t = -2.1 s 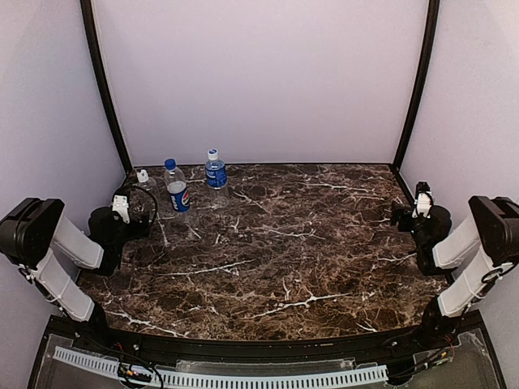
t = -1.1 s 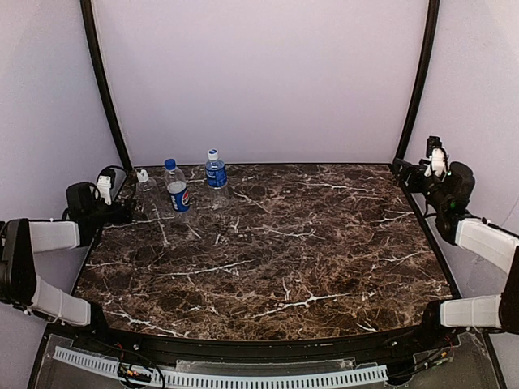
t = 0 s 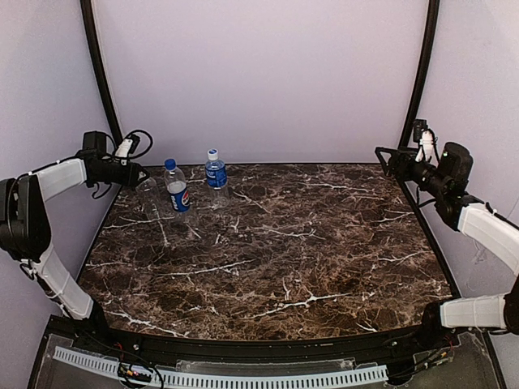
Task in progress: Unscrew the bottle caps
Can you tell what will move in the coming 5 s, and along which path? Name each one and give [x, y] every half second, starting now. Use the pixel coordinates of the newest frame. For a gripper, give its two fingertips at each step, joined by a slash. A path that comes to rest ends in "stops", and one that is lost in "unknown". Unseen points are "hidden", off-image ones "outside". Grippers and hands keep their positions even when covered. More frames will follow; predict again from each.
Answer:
clear unlabeled plastic bottle: [148, 197] [148, 160] [145, 100] [207, 148] [220, 160] [225, 154] [239, 138] [237, 143] [233, 146] [219, 149] [210, 150]
white bottle cap: [142, 175] [139, 136] [135, 74] [199, 112] [211, 121] [219, 115] [248, 93] [246, 98] [241, 103] [234, 115] [237, 123]
robot's left gripper: [140, 174]/[149, 176] [136, 172]/[142, 173] [136, 72]/[143, 78] [211, 119]/[212, 129] [216, 120]/[216, 129] [214, 106]/[219, 135] [201, 133]/[207, 165] [232, 128]/[235, 158] [236, 133]/[239, 154] [218, 137]/[228, 158] [216, 136]/[226, 157]
robot's right gripper: [377, 150]/[398, 149] [377, 152]/[399, 152] [325, 140]/[343, 122] [235, 174]/[246, 141] [216, 191]/[222, 166] [218, 187]/[224, 166] [225, 171]/[227, 147] [221, 176]/[222, 153] [220, 180]/[222, 149] [252, 146]/[264, 114] [227, 140]/[243, 123]

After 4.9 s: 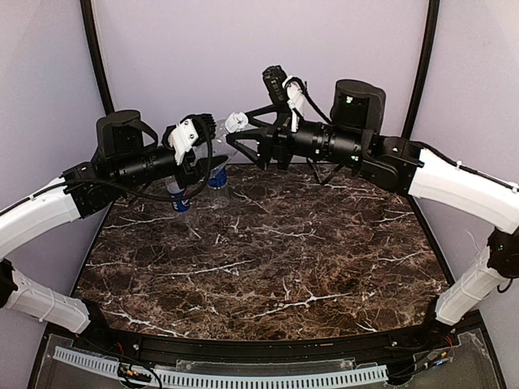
clear unlabeled plastic bottle: [210, 150] [211, 150] [215, 153] [219, 151] [219, 143] [222, 135] [222, 135] [223, 136] [221, 157] [222, 204] [227, 202]
white bottle cap: [237, 122] [238, 123] [239, 124] [247, 123] [250, 124] [259, 129] [259, 131] [259, 134] [257, 154] [257, 200] [262, 192]
robot's left gripper: [216, 137]/[226, 158] [217, 137]/[227, 158] [214, 137]/[231, 175] [212, 140]/[228, 172] [210, 135]/[222, 161] [209, 120]/[216, 144] [209, 119]/[216, 143] [210, 121]/[216, 143] [211, 145]/[214, 170] [216, 204]/[214, 228] [221, 202]/[221, 226]
robot's right gripper: [228, 137]/[246, 117] [228, 128]/[240, 117] [229, 129]/[237, 121] [239, 125]/[246, 118] [236, 128]/[253, 115] [254, 119]/[278, 120] [252, 123]/[268, 126] [253, 135]/[259, 135] [249, 161]/[255, 155] [253, 213]/[250, 199] [254, 226]/[246, 186]

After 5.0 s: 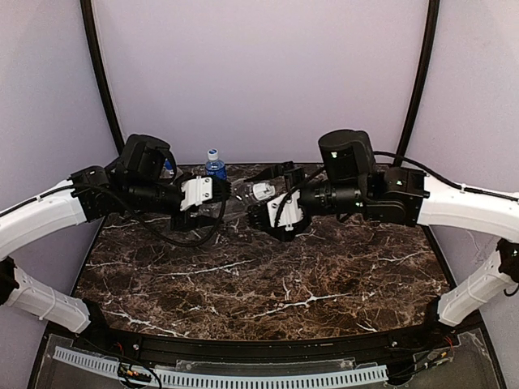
clear unlabeled plastic bottle: [228, 202] [230, 166] [230, 146] [230, 145] [229, 155] [227, 187] [227, 210] [228, 179] [229, 152] [228, 152] [228, 178]
white bottle cap: [263, 191] [262, 154] [261, 136] [262, 136] [261, 146] [260, 177] [261, 201] [260, 169] [259, 141] [260, 142] [260, 170]
robot's left gripper: [222, 198]/[222, 222] [217, 151]/[224, 175] [215, 136]/[223, 159] [215, 136]/[224, 159] [218, 145]/[226, 168] [222, 204]/[221, 228] [223, 211]/[220, 235] [223, 170]/[228, 193] [215, 142]/[224, 164] [215, 142]/[224, 163] [222, 169]/[226, 192]
robot's right gripper: [254, 226]/[246, 182] [263, 146]/[283, 109] [260, 122]/[278, 125] [253, 131]/[264, 134] [251, 143]/[258, 140] [251, 212]/[248, 196] [254, 231]/[244, 192] [268, 131]/[289, 99] [255, 148]/[274, 147] [252, 141]/[261, 142] [254, 176]/[260, 167]

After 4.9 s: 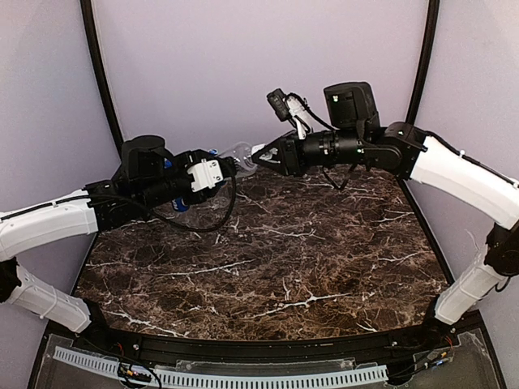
clear unlabeled plastic bottle: [229, 165] [225, 226] [223, 232] [233, 226] [229, 223] [230, 220] [231, 215] [232, 188] [229, 176] stops
white bottle cap: [260, 154] [258, 227] [257, 235] [267, 226] [262, 222] [263, 218] [264, 209] [262, 180] [260, 166] stops
robot's left gripper: [220, 157]/[226, 179] [222, 224]/[217, 246] [218, 232]/[214, 253] [228, 220]/[224, 243] [224, 219]/[221, 241] [223, 218]/[220, 240] [226, 208]/[224, 231] [220, 175]/[226, 197] [216, 166]/[223, 186] stops
robot's right gripper: [253, 159]/[260, 154] [257, 241]/[252, 225] [256, 243]/[250, 229] [266, 232]/[261, 216] [261, 229]/[256, 214] [261, 229]/[256, 212] [260, 236]/[254, 184] [271, 128]/[296, 113] [251, 158]/[271, 154] [254, 163]/[265, 161] [250, 165]/[263, 162]

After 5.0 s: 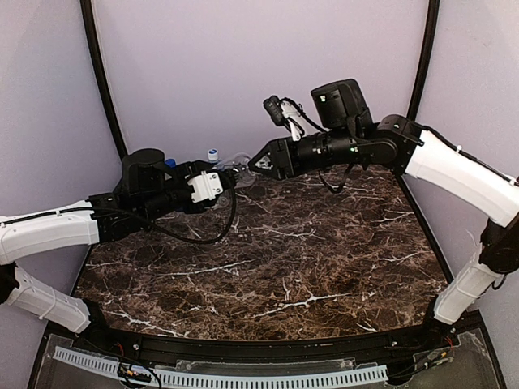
clear unlabeled plastic bottle: [230, 174] [229, 175] [228, 206] [227, 229] [229, 225] [232, 215] [234, 208] [234, 205] [234, 202] [236, 189] [238, 184]
white bottle cap: [260, 165] [260, 166] [261, 203] [262, 231] hidden hidden hidden [383, 236] stops
robot's left gripper: [217, 165]/[223, 186] [217, 164]/[224, 185] [224, 205]/[224, 227] [222, 224]/[220, 246] [222, 223]/[220, 245] [223, 209]/[223, 231] [222, 205]/[224, 227] [222, 202]/[225, 224] [222, 200]/[225, 222] [233, 189]/[237, 212] [239, 187]/[242, 210]
robot's right gripper: [250, 166]/[263, 163] [253, 167]/[262, 165] [260, 223]/[260, 208] [263, 237]/[257, 225] [265, 231]/[259, 221] [339, 147]/[346, 137] [378, 229]/[386, 229] [380, 237]/[388, 237] [369, 222]/[396, 220] [312, 153]/[314, 115] [256, 162]/[253, 128]

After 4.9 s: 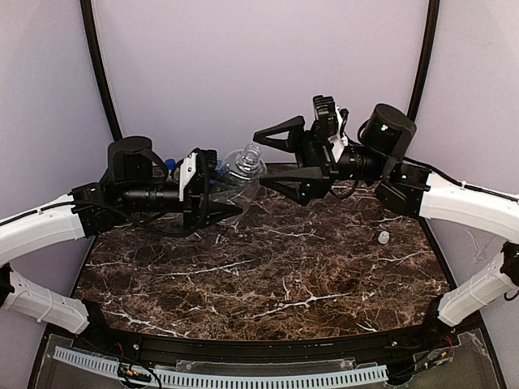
clear unlabeled plastic bottle: [238, 184] [238, 182] [239, 183] [293, 167] [367, 190] [382, 200] stops
robot's left gripper: [239, 186]/[241, 209] [239, 186]/[242, 208] [237, 180]/[242, 211] [227, 170]/[239, 213] [197, 178]/[218, 214] [186, 175]/[209, 207] [185, 173]/[209, 205] [152, 159]/[180, 176] [121, 146]/[144, 155] [144, 197]/[163, 211] [158, 186]/[177, 200]
robot's right gripper: [261, 178]/[256, 137] [240, 156]/[240, 138] [239, 153]/[239, 143] [271, 144]/[276, 137] [374, 161]/[381, 160] [381, 174]/[387, 173] [376, 175]/[394, 172] [376, 141]/[399, 139] [338, 122]/[358, 116] [288, 132]/[309, 122] [260, 134]/[285, 119]

